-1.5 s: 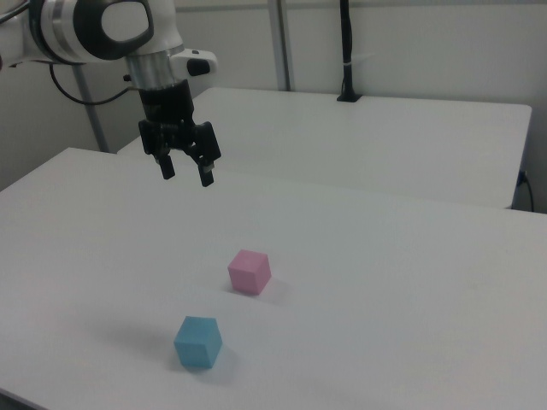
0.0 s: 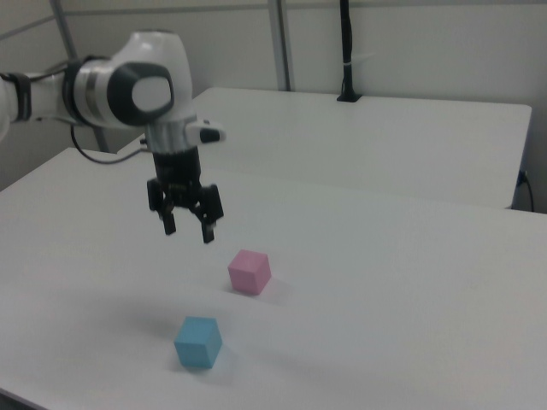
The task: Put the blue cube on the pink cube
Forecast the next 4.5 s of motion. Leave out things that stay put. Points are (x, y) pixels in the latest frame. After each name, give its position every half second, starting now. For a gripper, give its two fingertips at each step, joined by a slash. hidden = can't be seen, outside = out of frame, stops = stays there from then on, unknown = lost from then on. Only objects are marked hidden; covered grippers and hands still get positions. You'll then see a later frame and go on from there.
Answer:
blue cube: (198, 342) (200, 345) (201, 349) (196, 350) (192, 351) (191, 330) (208, 277) (240, 235) (240, 239) (241, 243)
gripper: (209, 241)/(174, 234) (212, 323)/(170, 321) (223, 331)/(179, 332) (226, 309)/(181, 311) (213, 337)/(166, 338) (205, 344)/(175, 345) (218, 254)/(190, 253) (263, 242)/(238, 241) (258, 247)/(235, 244) (253, 245)/(231, 241)

